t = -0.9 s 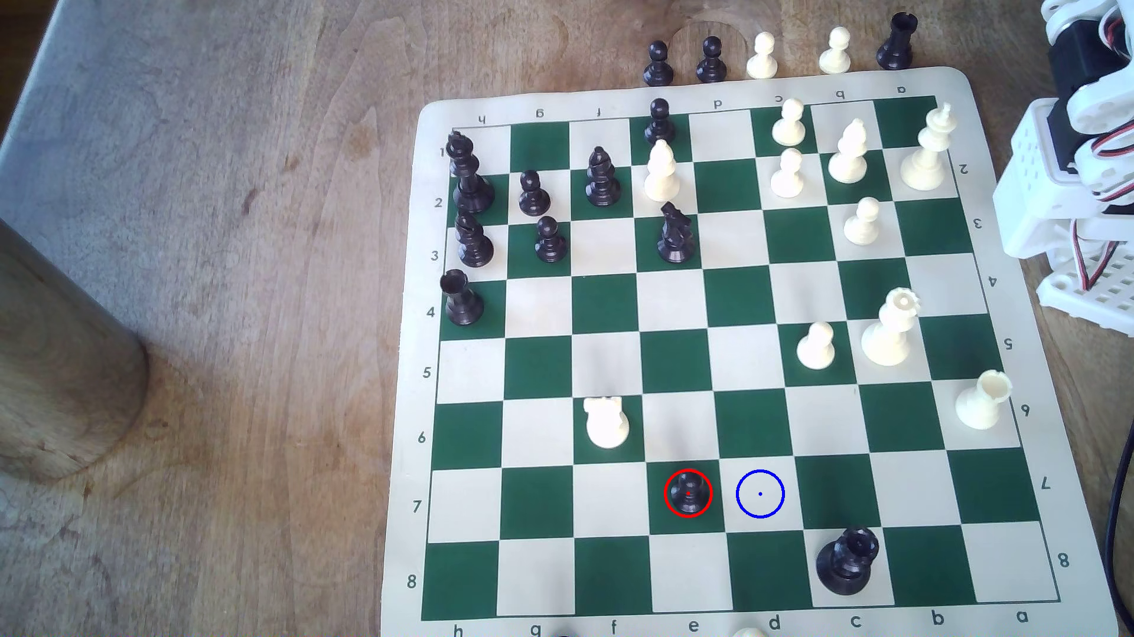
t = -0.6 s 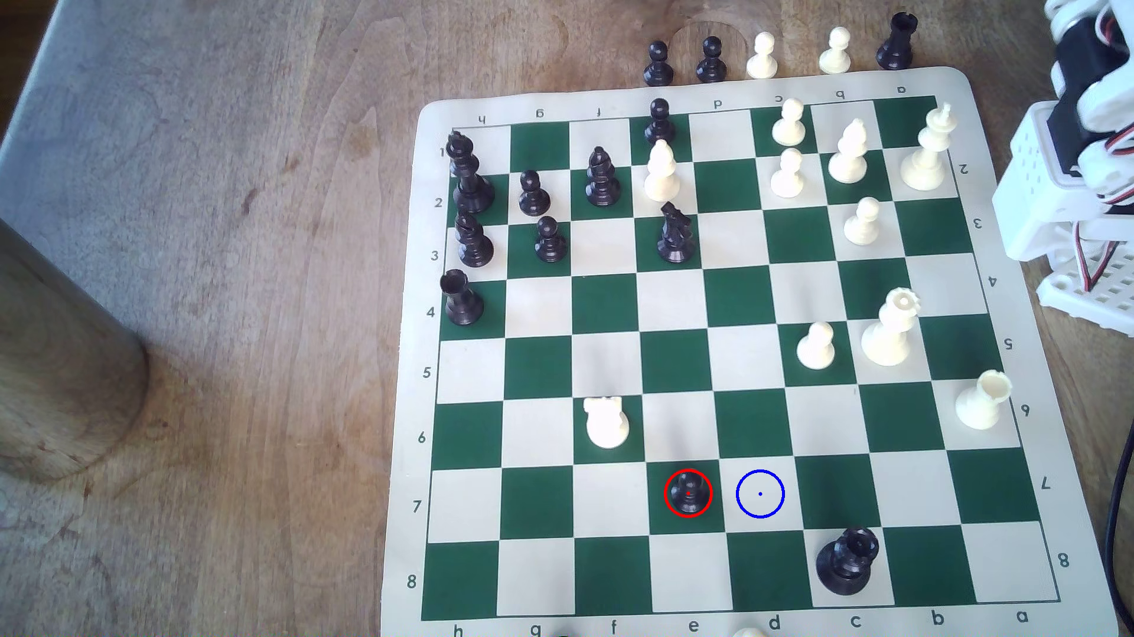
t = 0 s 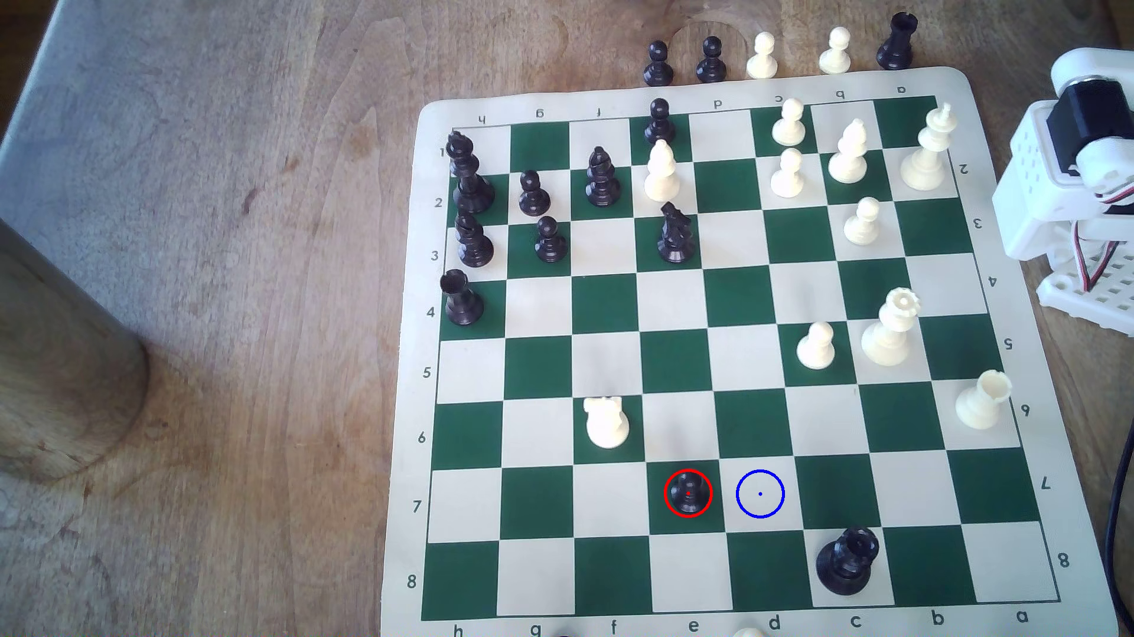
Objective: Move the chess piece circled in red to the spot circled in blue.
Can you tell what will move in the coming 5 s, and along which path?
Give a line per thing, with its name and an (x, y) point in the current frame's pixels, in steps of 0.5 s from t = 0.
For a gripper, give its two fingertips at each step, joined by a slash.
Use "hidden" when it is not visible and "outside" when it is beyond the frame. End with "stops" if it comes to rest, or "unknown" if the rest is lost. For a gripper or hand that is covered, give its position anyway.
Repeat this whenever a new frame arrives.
black pawn: (689, 492) (689, 492) (689, 492) (689, 492) (689, 492) (689, 492) (689, 492) (689, 491) (686, 488) (683, 484) (698, 470)
gripper: outside (804, 51)/(804, 52) (880, 312)/(881, 312) (809, 382)/(809, 382) (725, 413)/(733, 439) (684, 439)/(689, 462) (683, 450)/(687, 475) (684, 462)/(687, 487) (677, 472)/(680, 493) (685, 479)/(687, 490) (654, 445)/(656, 456)

